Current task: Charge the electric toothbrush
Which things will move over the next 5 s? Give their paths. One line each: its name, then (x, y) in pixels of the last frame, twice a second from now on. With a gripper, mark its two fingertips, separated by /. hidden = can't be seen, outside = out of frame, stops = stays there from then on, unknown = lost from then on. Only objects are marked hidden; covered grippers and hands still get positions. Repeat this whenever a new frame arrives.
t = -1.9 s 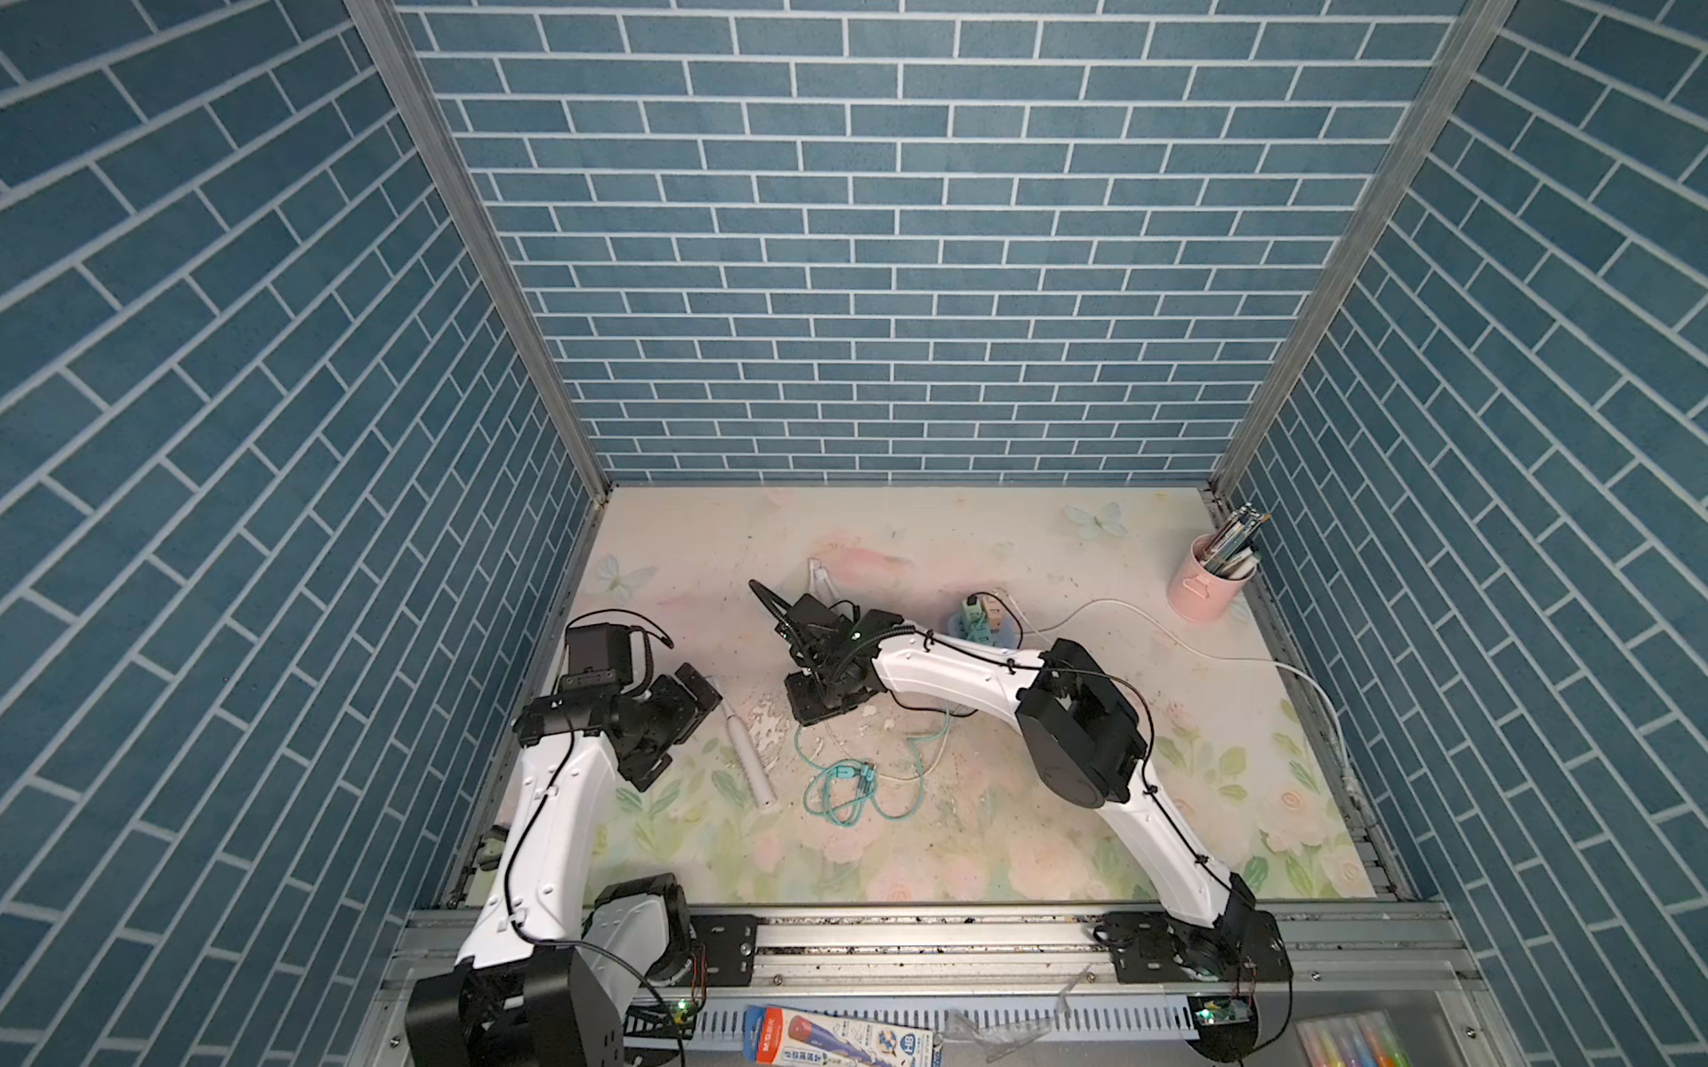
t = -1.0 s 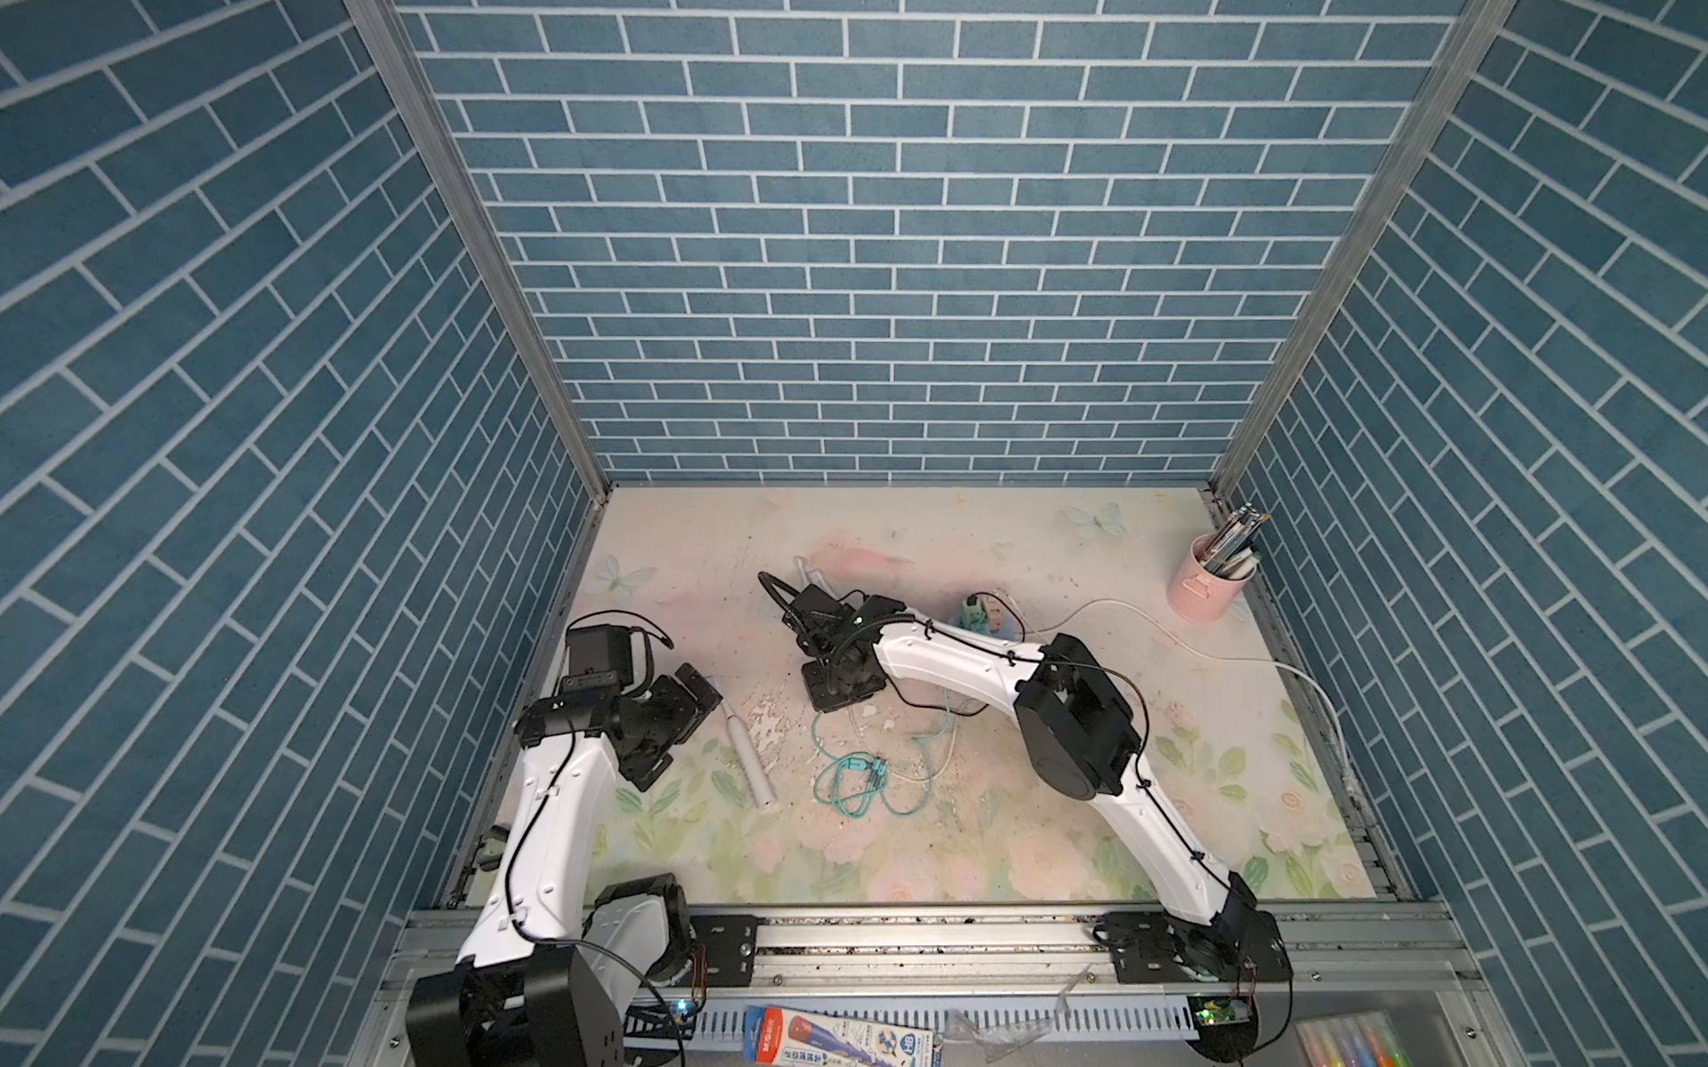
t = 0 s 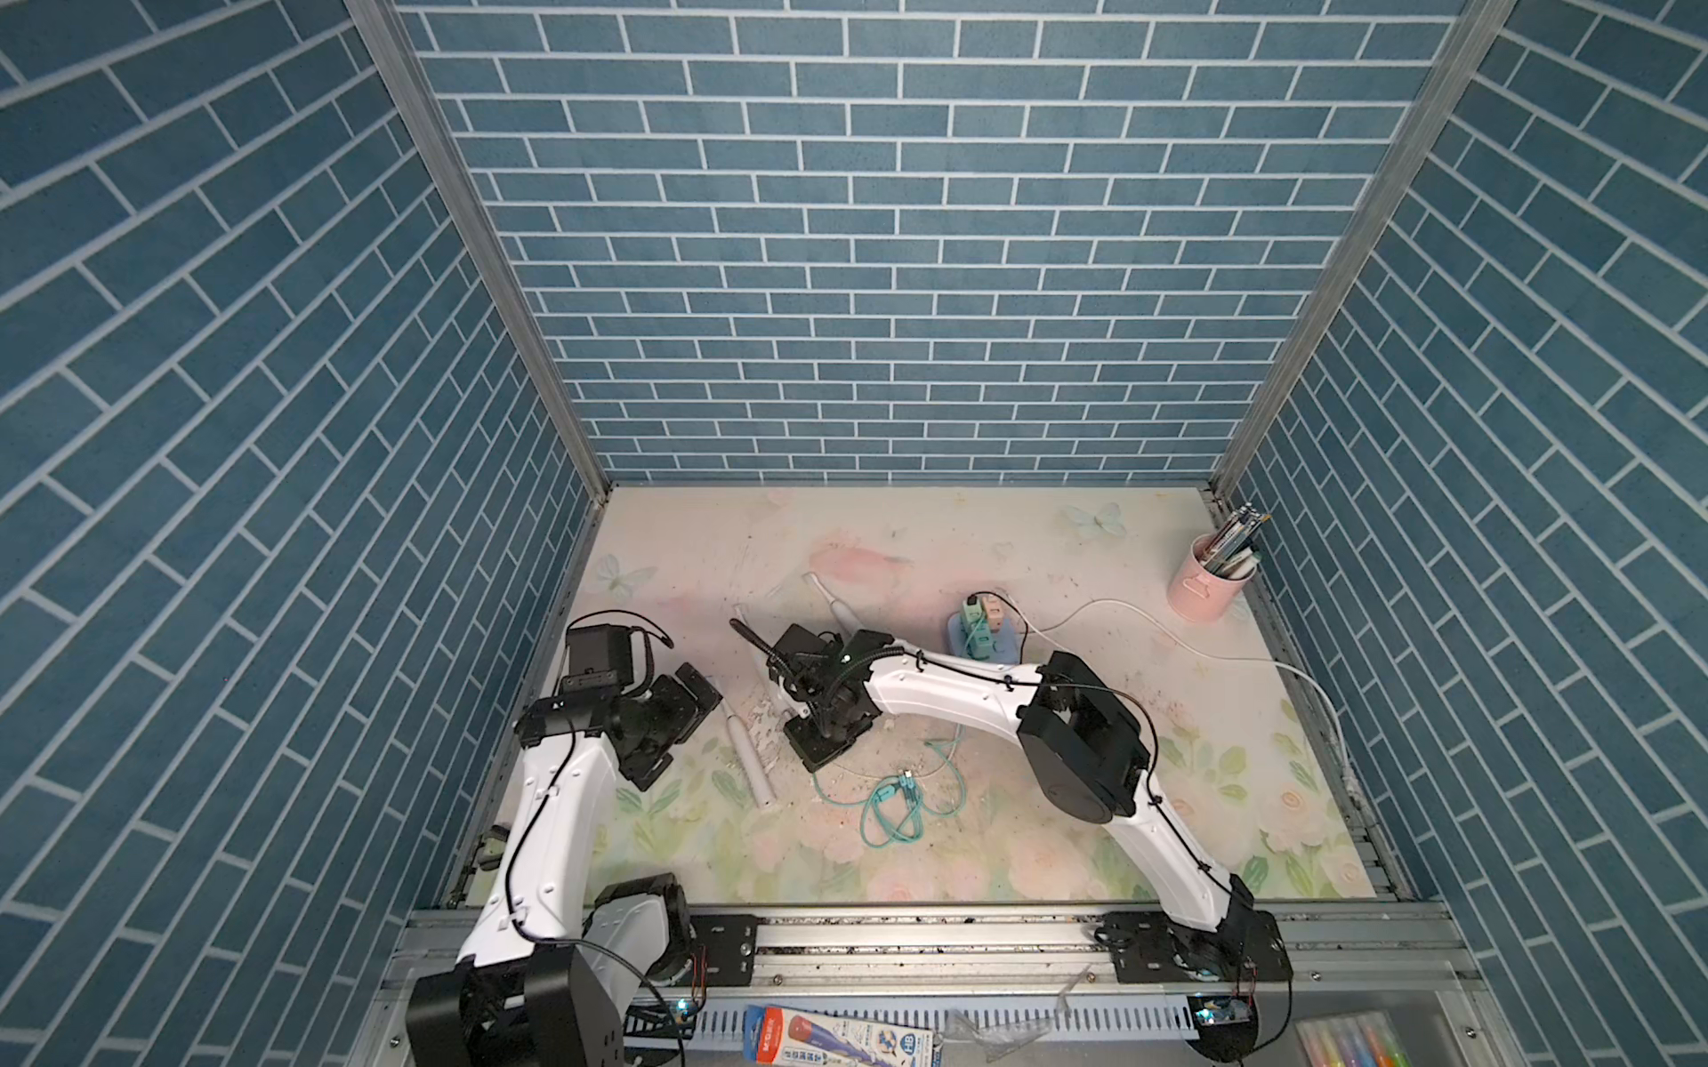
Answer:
white electric toothbrush: (785, 678) (763, 664) (763, 664) (763, 664) (777, 654) hidden hidden (827, 635) stops
robot's right gripper: (808, 759)/(809, 759) (812, 755)/(819, 750) (791, 767)/(813, 749) (795, 731)/(822, 712) (772, 703)/(799, 685) (791, 687)/(801, 680) (835, 673)/(854, 662) (806, 723)/(824, 710) (811, 738)/(826, 727) (818, 743)/(820, 742) (818, 758)/(823, 754)

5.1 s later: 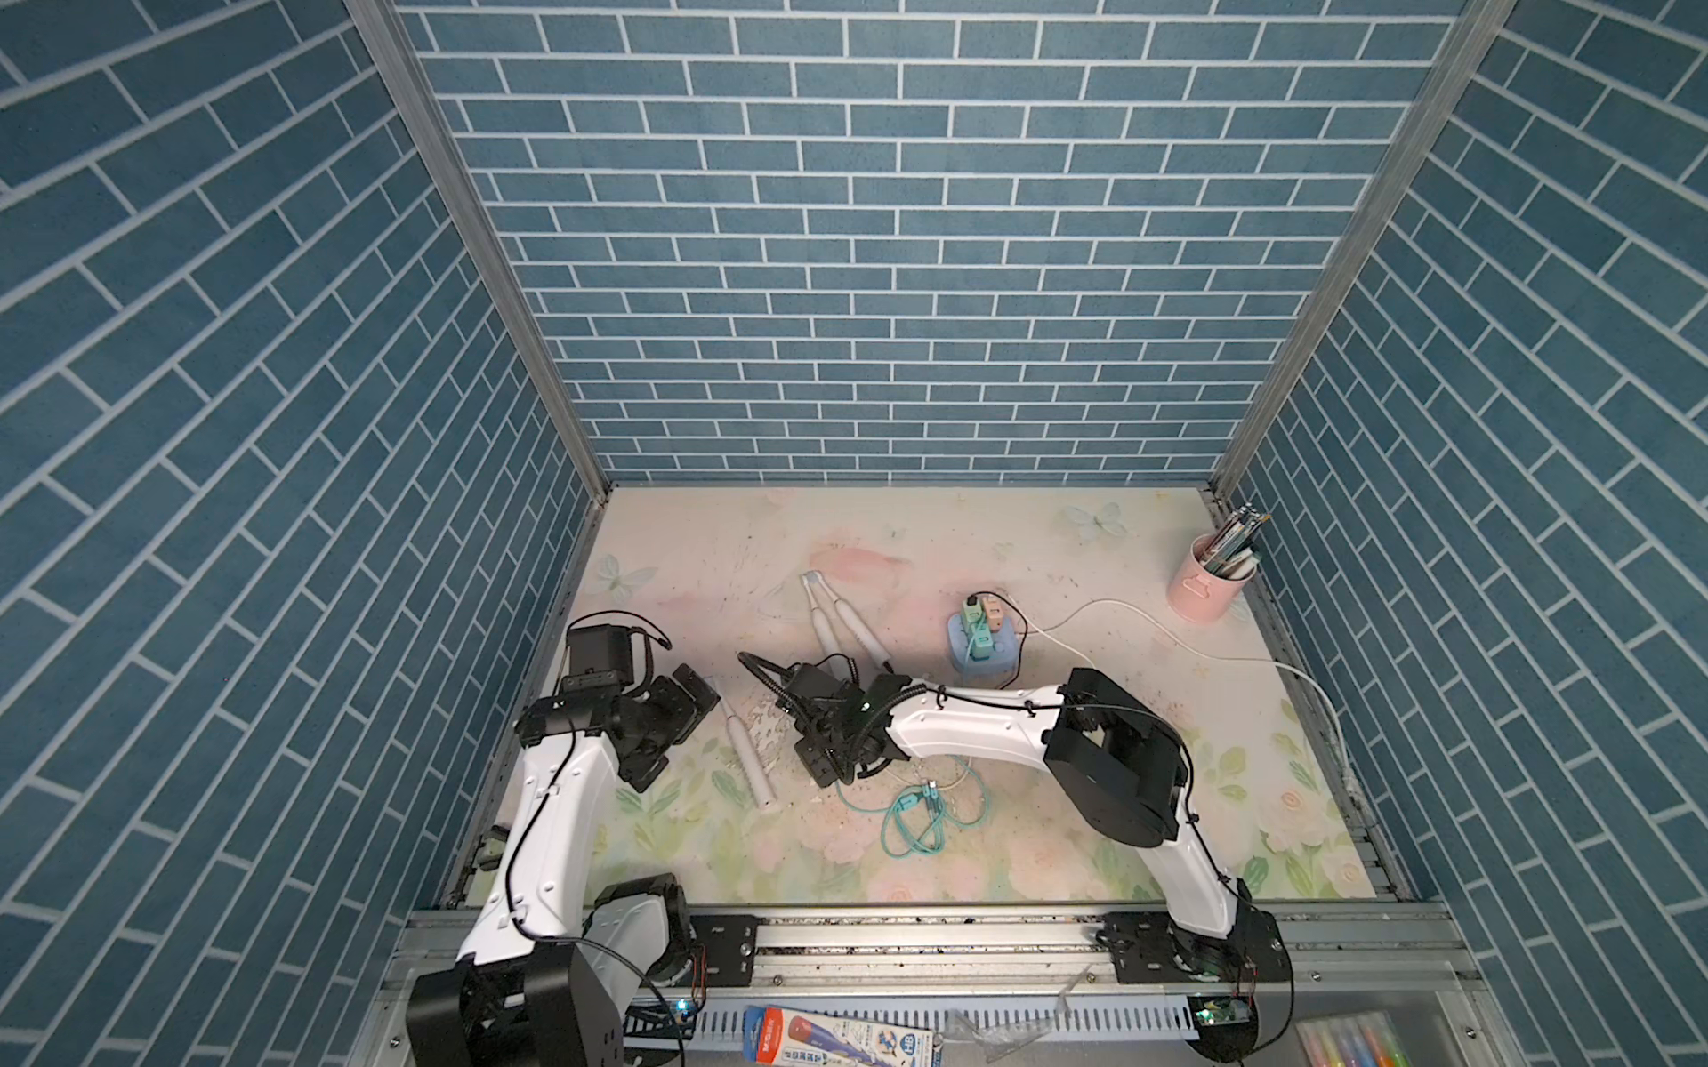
robot's left gripper: (668, 755)/(715, 697) (677, 762)/(724, 706) (712, 764)/(750, 726) (725, 768)/(753, 743) (733, 759)/(748, 746) (741, 751)/(753, 740) (744, 757)/(756, 744) (733, 765)/(745, 752) (720, 766)/(732, 752) (708, 765)/(720, 751) (706, 766)/(718, 752)
robot's right gripper: (820, 757)/(823, 754) (824, 761)/(825, 760) (808, 777)/(809, 776) (808, 804)/(809, 803) (806, 817)/(807, 816) (807, 821)/(808, 820) (814, 812)/(814, 810) (812, 818)/(812, 817) (806, 823)/(812, 815) stops

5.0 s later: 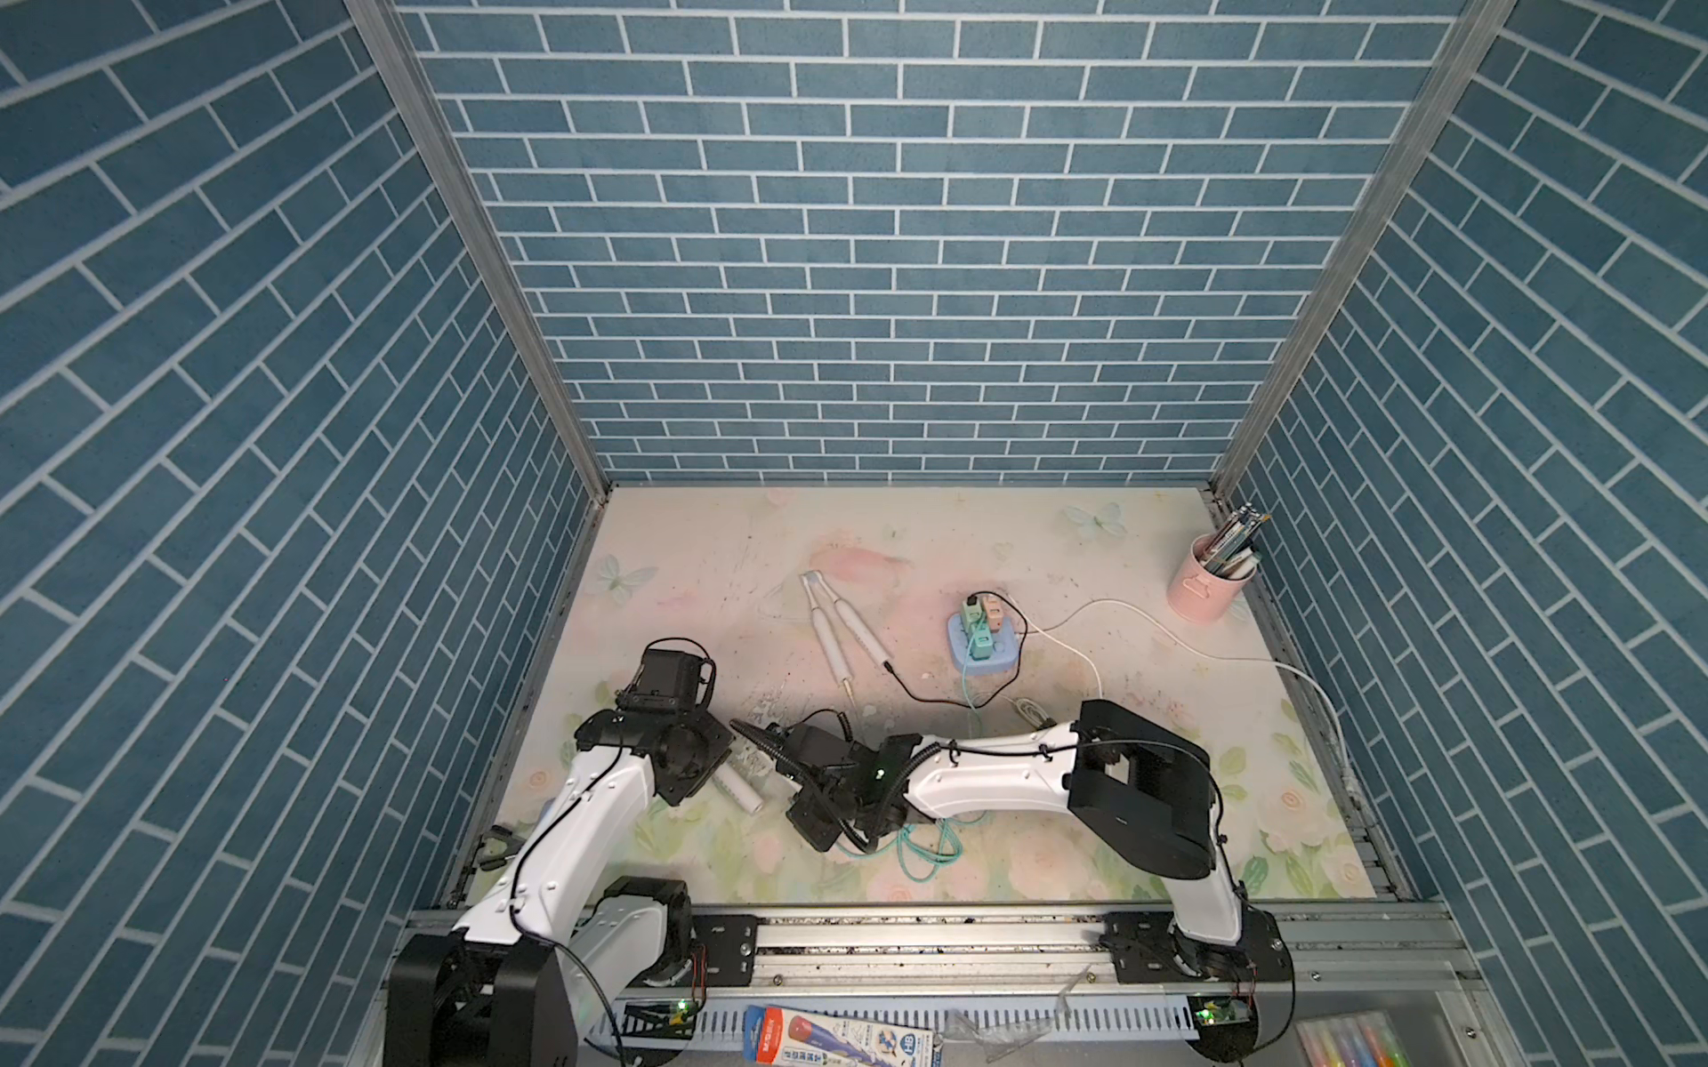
white electric toothbrush: (718, 766) (723, 771) (726, 771) (727, 770) (729, 768) (729, 766) (729, 765) (732, 762) (740, 763) (749, 744) (758, 704)
teal charging cable: (926, 832) (923, 832) (920, 832) (917, 832) (915, 832) (915, 832) (916, 832) (919, 832) (925, 831) (921, 819) (906, 798)
robot's left gripper: (706, 766)/(718, 752) (713, 774)/(724, 760) (713, 774)/(723, 759) (714, 773)/(725, 757) (718, 772)/(728, 757) (720, 771)/(731, 755) (722, 767)/(732, 752) (730, 771)/(739, 755) (737, 771)/(745, 755) (747, 767)/(754, 752) (739, 700)/(751, 687)
robot's right gripper: (799, 811)/(801, 809) (789, 809)/(791, 808) (784, 820)/(785, 818) (779, 818)/(780, 816) (783, 816)/(784, 814) (786, 809)/(787, 808) (786, 805)/(787, 803) (794, 805)/(794, 803) (803, 799)/(804, 798) (814, 796)/(817, 791) (855, 734)/(895, 688)

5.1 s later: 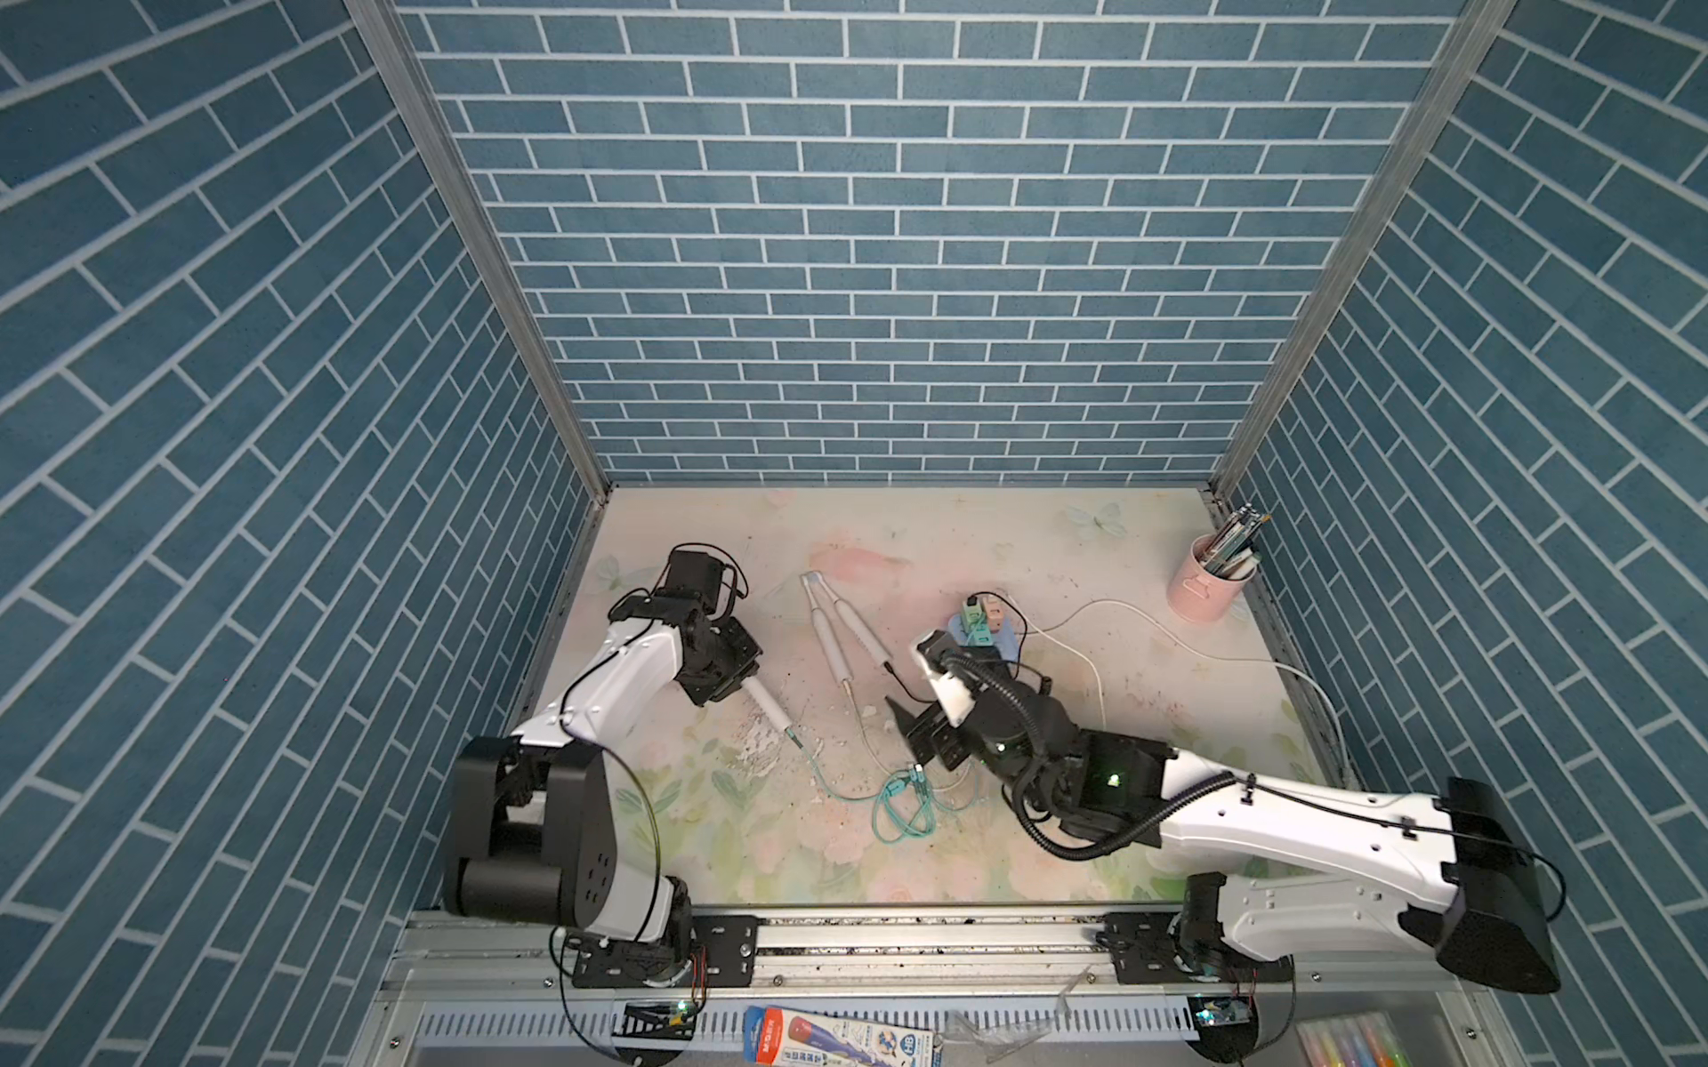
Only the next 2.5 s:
white electric toothbrush: (761, 694) (774, 674) (782, 662) stops
robot's left gripper: (741, 683)/(753, 671) (767, 651)/(781, 643) (747, 658)/(805, 630) (663, 619)/(732, 595) (619, 662)/(688, 643) (655, 639)/(721, 633)
robot's right gripper: (889, 699)/(946, 651) (1032, 649)/(1106, 632) (1126, 648)/(1212, 654) (1224, 622)/(1302, 655) (1150, 639)/(1216, 652) (1153, 627)/(1219, 641)

